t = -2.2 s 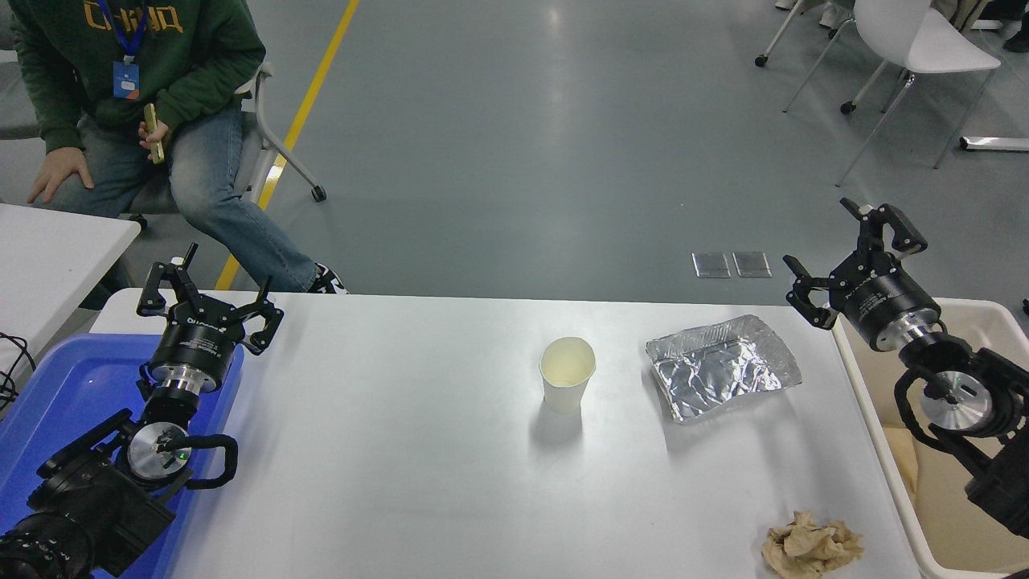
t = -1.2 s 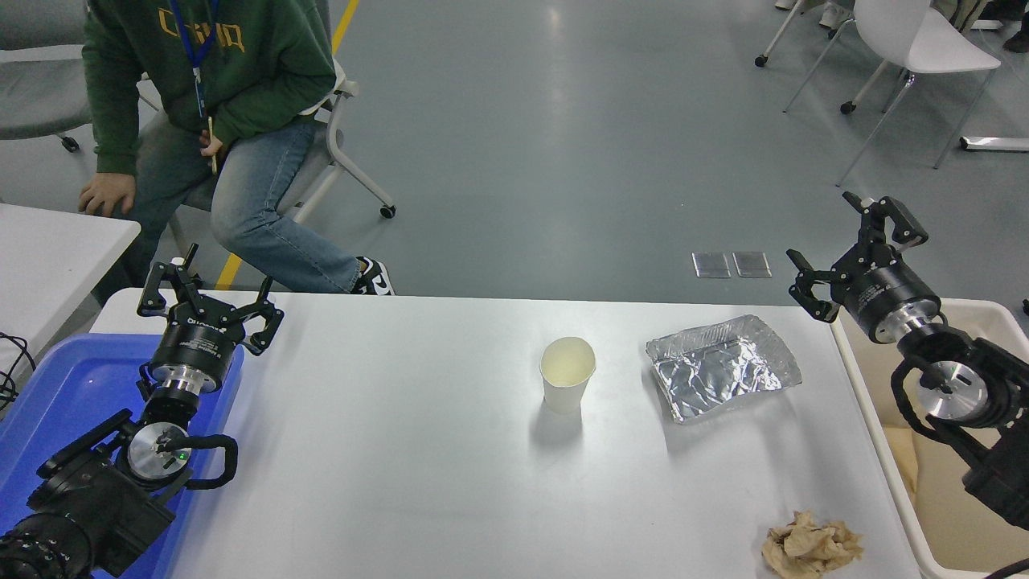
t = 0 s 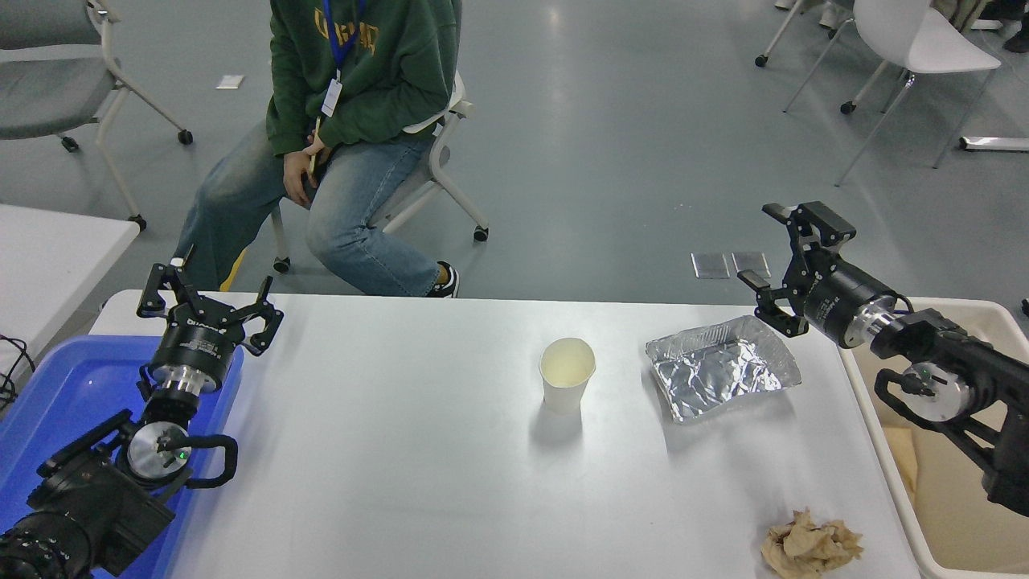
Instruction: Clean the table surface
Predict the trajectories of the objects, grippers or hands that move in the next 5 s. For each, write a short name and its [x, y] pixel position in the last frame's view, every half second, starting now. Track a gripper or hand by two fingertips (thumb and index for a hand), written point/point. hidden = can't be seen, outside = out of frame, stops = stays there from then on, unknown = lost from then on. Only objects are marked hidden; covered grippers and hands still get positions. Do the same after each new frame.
white paper cup: [566, 373] [566, 373] [566, 373] [566, 373] [564, 374] [555, 377] [545, 370] [573, 343] [648, 272] [721, 215] [757, 193]
smartphone: [315, 148] [322, 154] [355, 145] [395, 92] [388, 42] [372, 73] [357, 77] [357, 80] [364, 82] stops
left hand: [312, 169]/[307, 204] [315, 165]/[314, 192] [340, 140]/[341, 153] [373, 84]/[371, 104] [374, 40]/[380, 58] [345, 68]/[355, 82] [343, 61]/[363, 93] [350, 69]/[370, 93] [358, 72]/[375, 95] stops
right hand: [306, 151]/[309, 169] [313, 152]/[318, 170] [344, 135]/[351, 154] [388, 89]/[392, 99] [407, 34]/[387, 51] [407, 57]/[388, 79] [369, 59]/[364, 82] [373, 66]/[368, 88] [381, 68]/[374, 91] stops
robot's right gripper: [780, 199]/[749, 258] [657, 274]/[673, 324] [560, 351]/[601, 383] [542, 367]/[589, 390] [553, 370]/[585, 382] [560, 381]/[560, 381] [559, 371]/[559, 371] [591, 343]/[591, 343] [668, 270]/[668, 270] [745, 213]/[745, 213] [776, 191]/[776, 191]

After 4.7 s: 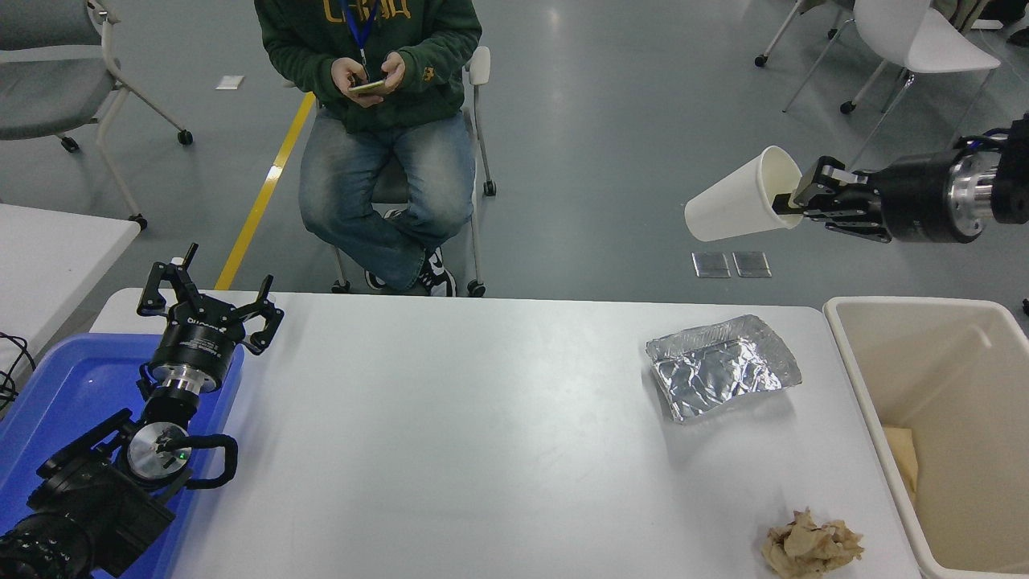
white paper cup: [748, 196] [767, 191] [870, 181] [967, 232] [991, 296] [1004, 343] [1003, 363] hidden hidden hidden hidden
smartphone: [368, 82] [367, 82] [369, 81] [350, 35] hidden hidden hidden hidden hidden [396, 19] [400, 24]
left hand: [363, 76]/[381, 98] [358, 71]/[378, 95] [356, 65]/[377, 97] [322, 27]/[344, 47] outside outside outside outside outside [388, 14]/[400, 35] [390, 20]/[402, 40]
right hand: [383, 68]/[376, 92] [384, 66]/[378, 92] [387, 61]/[381, 89] [384, 32]/[367, 47] outside outside outside outside outside [410, 11]/[391, 31] [415, 15]/[394, 35]
robot's right gripper: [766, 198]/[766, 198] [792, 192]/[792, 192] [903, 186]/[903, 186] [986, 239]/[986, 239] [1024, 302]/[1024, 302] outside [1022, 363]/outside [1012, 351]/outside [1013, 344]/outside [1013, 316]/outside [966, 265]/[970, 327]

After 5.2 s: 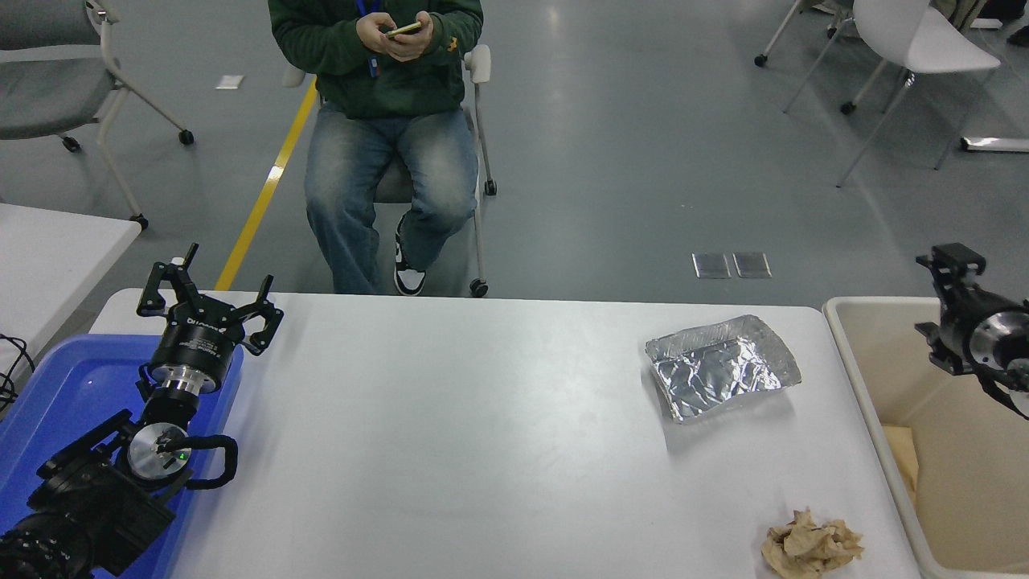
smartphone: [404, 27] [413, 82] [435, 105] [451, 119] [449, 131] [451, 144] [434, 154] [441, 193] [456, 206] [472, 175] [478, 164]
left hand: [392, 24]/[404, 43] [407, 72]/[408, 96] [428, 93]/[426, 119] [442, 106]/[440, 134] [439, 115]/[438, 148] [446, 128]/[441, 159] [448, 138]/[438, 171] [458, 177]/[437, 207] [467, 185]/[449, 219] [476, 154]/[459, 187] [474, 149]/[463, 175]
right hand: [418, 18]/[397, 39] [429, 68]/[405, 93] [450, 90]/[428, 119] [465, 104]/[446, 134] [464, 117]/[444, 148] [471, 131]/[454, 164] [470, 152]/[474, 184] [480, 189]/[486, 210] [476, 187]/[481, 208] [492, 157]/[492, 181] [493, 158]/[493, 174]
robot's right gripper: [922, 247]/[918, 309] [799, 229]/[780, 290] [716, 218]/[674, 272] [690, 223]/[644, 274] [679, 228]/[634, 279] [672, 242]/[630, 291] [664, 251]/[635, 303] [681, 282]/[682, 332] [721, 309]/[746, 355] [740, 349]/[777, 397] [709, 353]/[745, 401]

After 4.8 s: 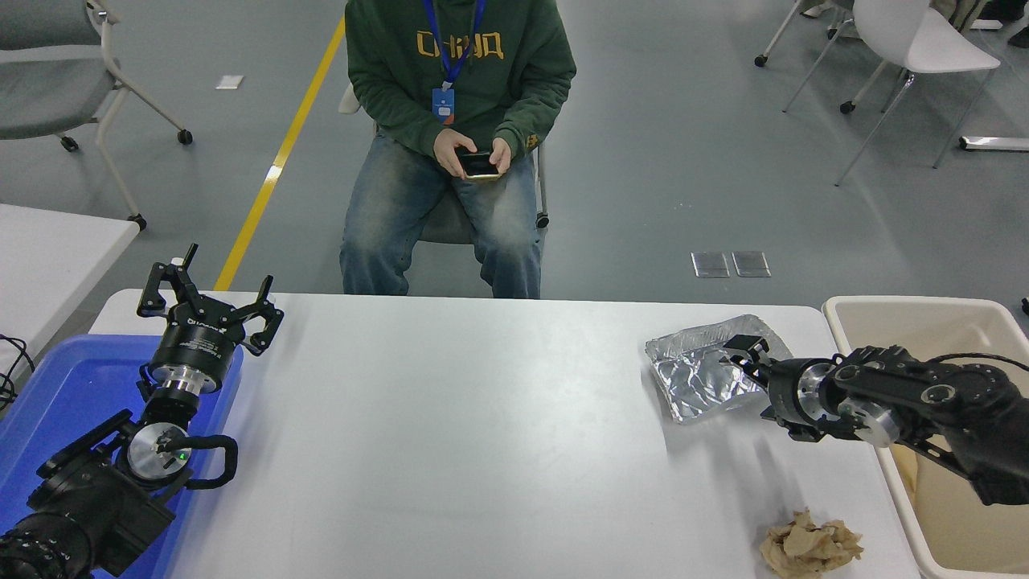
silver foil bag: [722, 367] [722, 367] [722, 367] [708, 364] [735, 340] [810, 289] [906, 233] [980, 204] [993, 212] [1009, 296] [998, 364]
smartphone: [478, 164] [478, 164] [481, 161] [482, 157] [483, 152] [485, 148] [486, 147] [486, 148] [487, 146] [484, 148] [478, 137]
left hand: [474, 148]/[463, 175] [473, 151]/[463, 175] [476, 151]/[468, 174] [477, 147]/[468, 169] [479, 140]/[469, 162] [482, 135]/[471, 157] [482, 134]/[472, 156] [481, 135]/[471, 158] [482, 135]/[473, 156] [481, 135]/[470, 158] [467, 122]/[462, 148]
right hand: [492, 158]/[494, 174] [494, 158]/[492, 175] [498, 156]/[494, 174] [501, 153]/[495, 170] [501, 148]/[496, 164] [500, 144]/[498, 160] [500, 144]/[498, 160] [500, 145]/[498, 161] [500, 143]/[498, 159] [499, 145]/[497, 161] [496, 121]/[496, 144]
robot's right gripper: [723, 352]/[758, 401] [705, 362]/[742, 408] [711, 387]/[712, 388] [709, 394]/[709, 394] [727, 383]/[727, 383] [813, 321]/[813, 321] [924, 262]/[924, 262] [995, 240]/[995, 240] [1020, 252]/[1020, 252] outside outside

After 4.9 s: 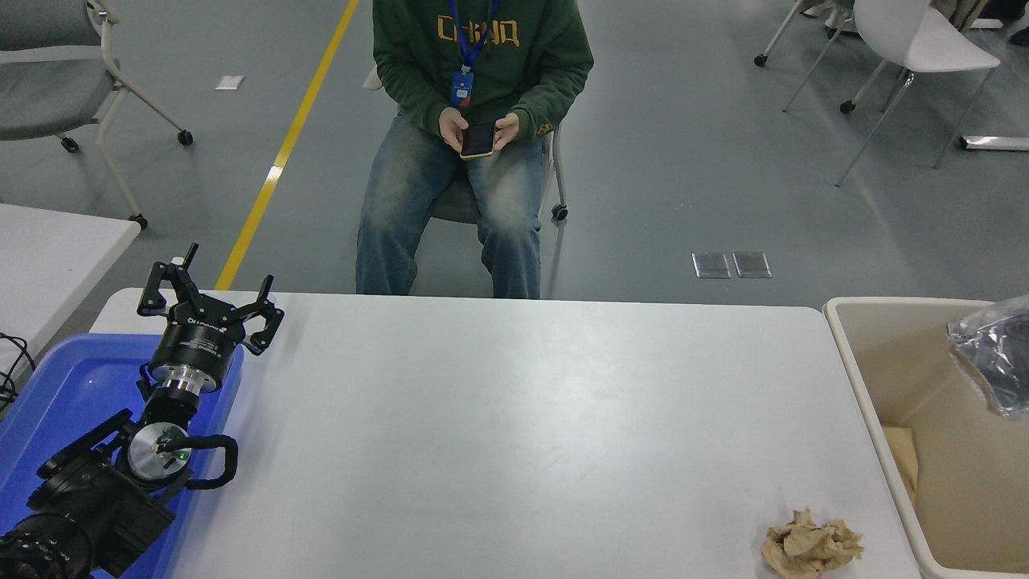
silver foil bag: [1005, 355] [957, 411] hidden hidden hidden hidden hidden hidden hidden hidden hidden
smartphone: [478, 140] [482, 124] [481, 114] stops
left hand: [465, 124]/[461, 151] [481, 110]/[466, 134] [473, 97]/[476, 134] stops
right hand: [497, 124]/[495, 146] [494, 103]/[500, 130] [494, 92]/[498, 122] [487, 92]/[494, 119] [487, 94]/[494, 120] stops
robot's right gripper: outside [1018, 370]/outside [1018, 362]/outside [1003, 340]/outside [911, 290]/[910, 353] [770, 247]/[758, 309] [655, 232]/[633, 293] [605, 243]/[576, 300] [628, 249]/[591, 301] [648, 245]/[607, 295] [672, 247]/[637, 299]

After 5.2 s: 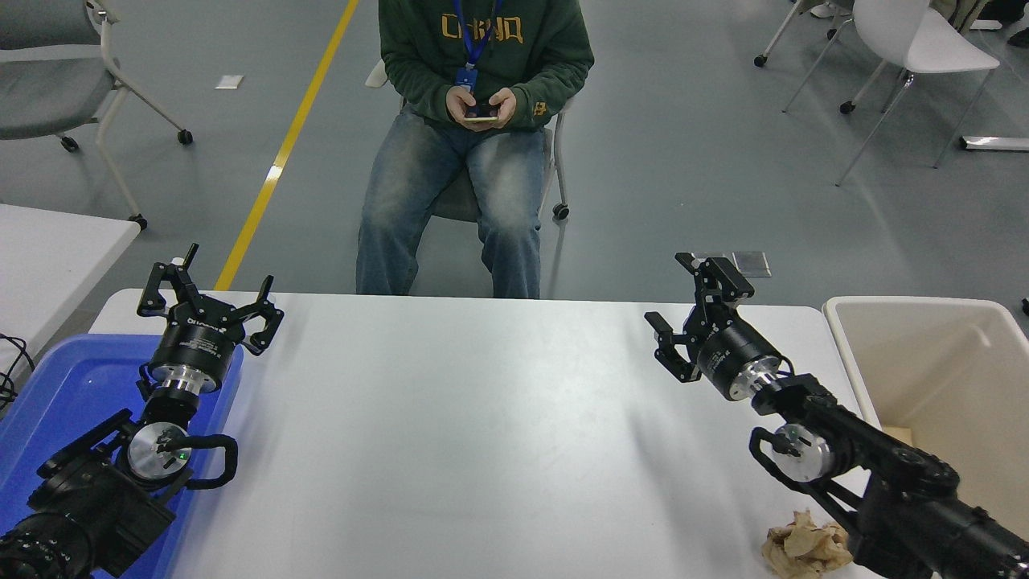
crumpled brown paper: [810, 547] [810, 547] [810, 547] [810, 547] [810, 547] [809, 547] [801, 542] [793, 526] [817, 508] [875, 474] [970, 420]
robot's right gripper: [688, 248]/[658, 301] [736, 275]/[726, 331] [788, 352]/[805, 408] [843, 467]/[883, 529] [841, 529]/outside [779, 520]/outside [760, 507]/[789, 549] [775, 519]/[775, 519] [801, 516]/[801, 516] [861, 475]/[861, 475] [970, 416]/[970, 416]

